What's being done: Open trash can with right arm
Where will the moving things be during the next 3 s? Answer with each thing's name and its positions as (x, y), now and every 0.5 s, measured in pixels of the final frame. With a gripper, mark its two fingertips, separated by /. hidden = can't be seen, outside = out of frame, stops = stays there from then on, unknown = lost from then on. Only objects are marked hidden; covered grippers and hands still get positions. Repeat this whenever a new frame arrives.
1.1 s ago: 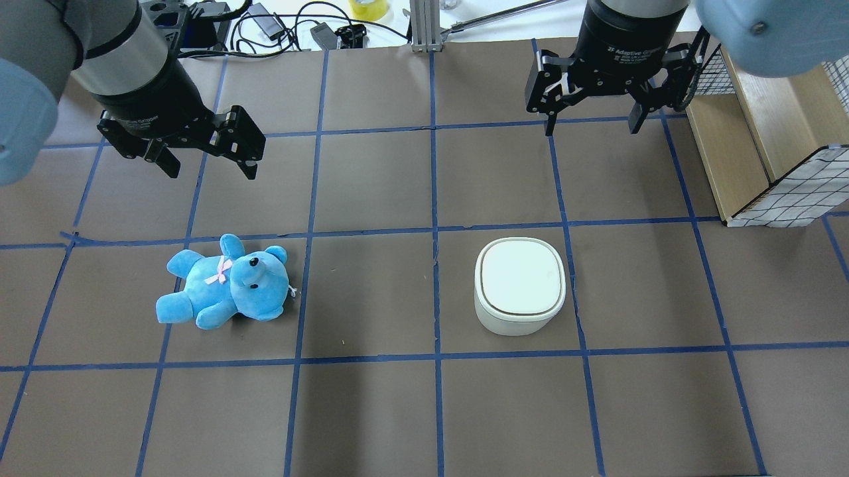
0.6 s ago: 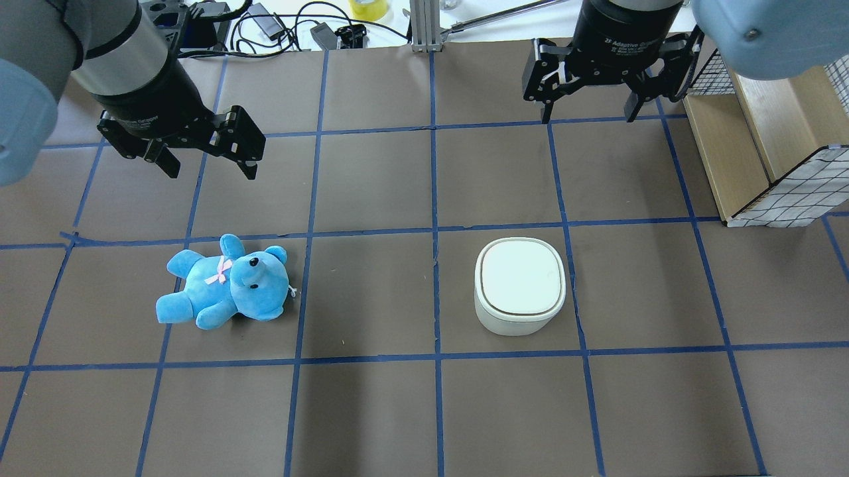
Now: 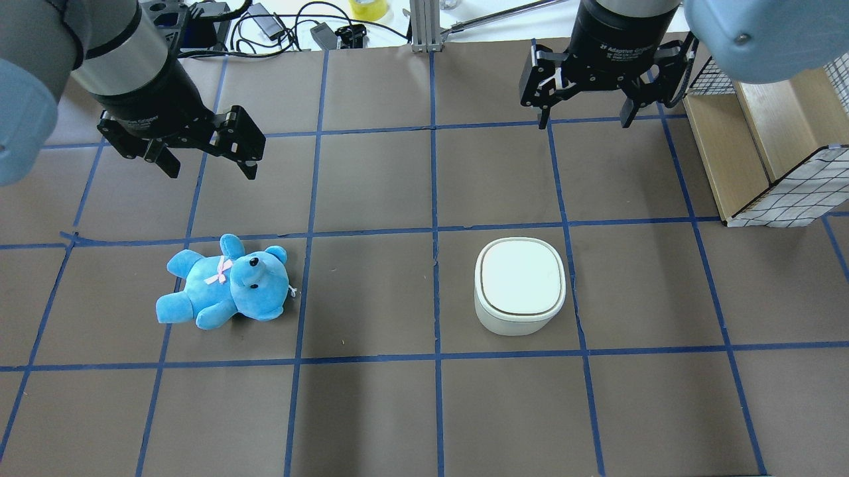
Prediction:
robot's right gripper: (544, 124)/(621, 123) (544, 171)/(580, 171) (541, 240)/(541, 240) (537, 273)/(537, 273) (537, 272)/(537, 272) (529, 208)/(566, 208) (513, 166)/(589, 166)

